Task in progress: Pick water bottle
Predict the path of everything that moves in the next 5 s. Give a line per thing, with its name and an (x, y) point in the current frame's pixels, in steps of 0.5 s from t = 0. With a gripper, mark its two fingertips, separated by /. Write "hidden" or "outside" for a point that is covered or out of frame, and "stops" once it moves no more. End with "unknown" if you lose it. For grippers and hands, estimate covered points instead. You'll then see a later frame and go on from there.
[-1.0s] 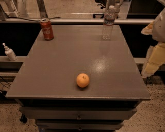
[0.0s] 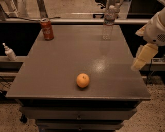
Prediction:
robot gripper: (134, 69)/(134, 64) (125, 61)/(126, 57) (119, 56)/(120, 52) (113, 53)/(115, 49) (107, 54)/(109, 50) (103, 53)/(105, 49) (101, 51)/(102, 47) (101, 45)/(103, 42) (105, 38)/(106, 35) (104, 33)/(106, 29) (101, 29)/(104, 26)

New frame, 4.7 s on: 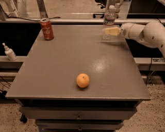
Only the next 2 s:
clear plastic water bottle: (109, 23) (108, 22) (107, 21) (106, 19) (104, 17)
robot gripper: (103, 31)/(105, 28) (99, 28)/(103, 25) (98, 25)/(101, 23) (97, 24)/(99, 21) (96, 22)/(98, 19)

